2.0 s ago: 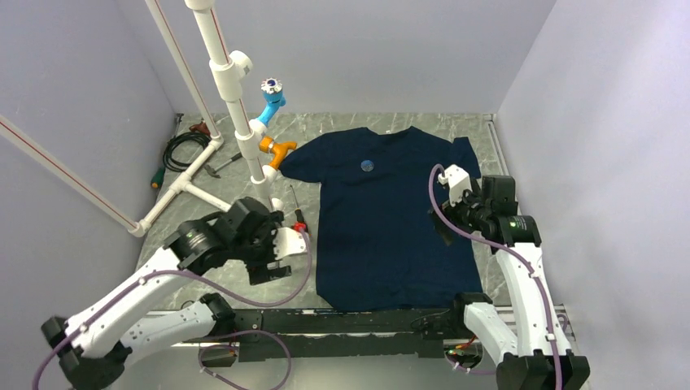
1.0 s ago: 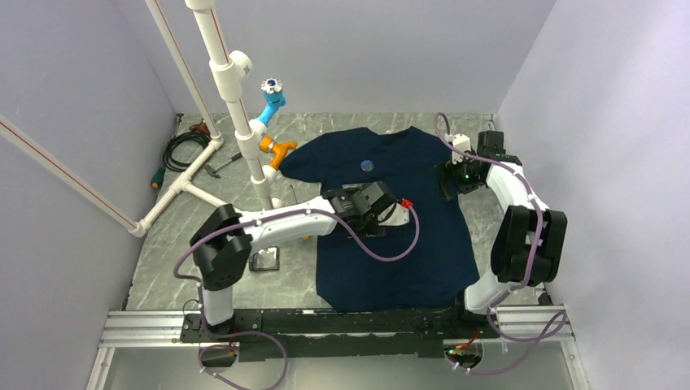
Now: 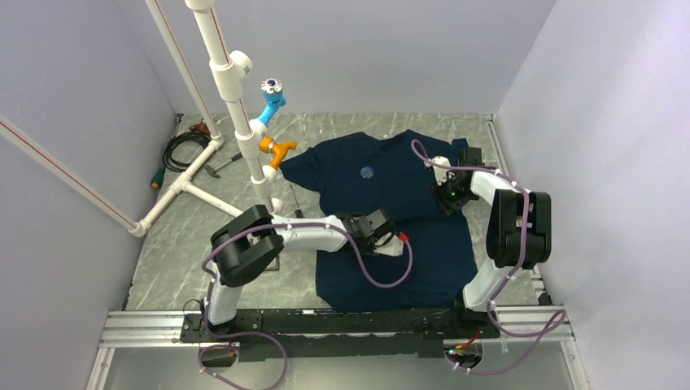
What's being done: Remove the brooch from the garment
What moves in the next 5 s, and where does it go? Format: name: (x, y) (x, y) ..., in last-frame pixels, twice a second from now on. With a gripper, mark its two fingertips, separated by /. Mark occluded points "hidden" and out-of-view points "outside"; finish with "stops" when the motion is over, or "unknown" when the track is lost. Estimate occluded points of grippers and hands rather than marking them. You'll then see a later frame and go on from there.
round blue brooch: (367, 172) (366, 195) (368, 198) (374, 201) hidden hidden hidden hidden (376, 225) stops
navy T-shirt: (390, 220) (391, 230) (391, 232) (392, 234) (393, 234) (394, 238) (396, 242) stops
robot's left gripper: (354, 225)/(351, 240) (349, 247)/(344, 267) (337, 219)/(337, 242) (342, 216)/(342, 240) (346, 205)/(347, 225) (353, 216)/(351, 236) (354, 236)/(351, 257) (365, 211)/(369, 235) (367, 210)/(373, 225) (364, 222)/(367, 228) (365, 224)/(368, 230)
robot's right gripper: (441, 213)/(449, 207) (455, 241)/(464, 233) (449, 226)/(458, 218) (454, 248)/(463, 239) (455, 224)/(467, 215) (454, 236)/(464, 227) (462, 262)/(471, 251) (448, 222)/(462, 211) (423, 214)/(431, 213) (396, 215)/(402, 216) (387, 221)/(392, 224)

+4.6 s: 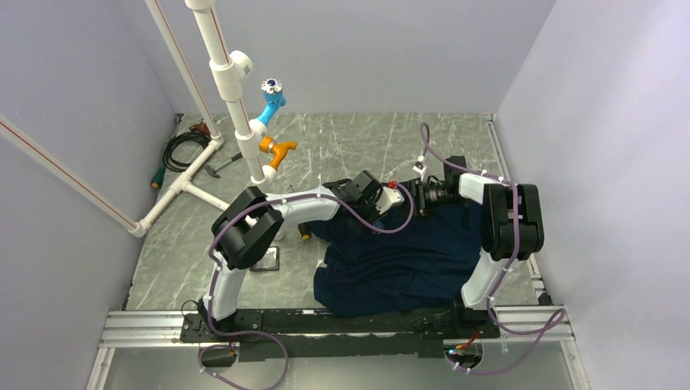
robot's right gripper: (393, 217)/(399, 218) (384, 222)/(389, 225) (380, 222)/(384, 226) (381, 223)/(384, 226) (380, 218)/(385, 223) (384, 220)/(389, 225) (383, 219)/(389, 224) (381, 217)/(386, 222) (376, 217)/(382, 223) (371, 213)/(378, 223) (366, 211)/(373, 222)

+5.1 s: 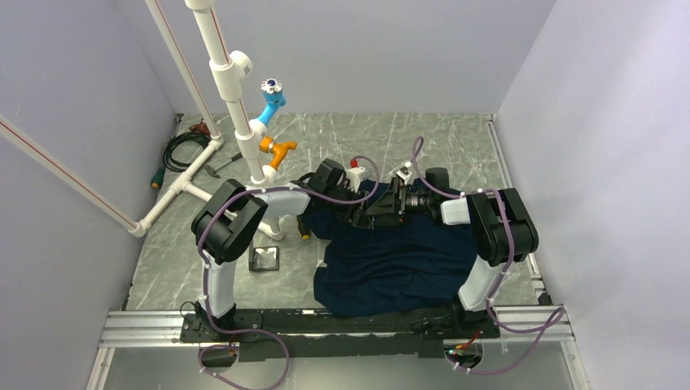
robot's right gripper: (366, 212)/(372, 222) (365, 213)/(372, 224) (364, 214)/(370, 224) (362, 214)/(369, 225) (362, 214)/(369, 225) (362, 215)/(370, 225) (363, 215)/(371, 226) (377, 206)/(384, 212) (386, 206)/(390, 207) (390, 209)/(393, 209) (389, 215)/(392, 216)

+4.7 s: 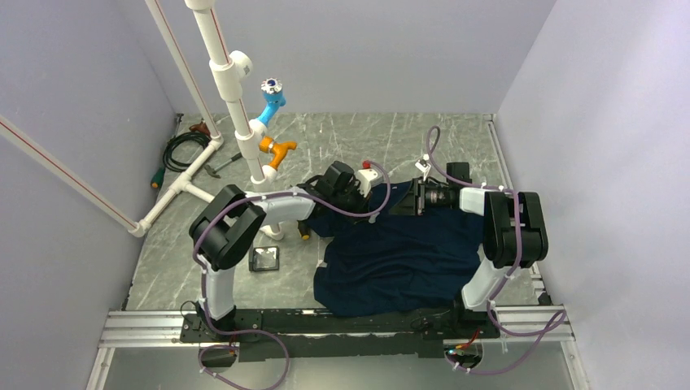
robot's right gripper: (389, 211)/(392, 212) (389, 216)/(392, 217) (395, 211)/(399, 209) (397, 207)/(400, 203) (391, 206)/(394, 201) (385, 217)/(388, 210) (380, 220)/(382, 214) (378, 223)/(380, 219) (380, 220)/(380, 220) (388, 214)/(388, 214) (387, 213)/(387, 212)

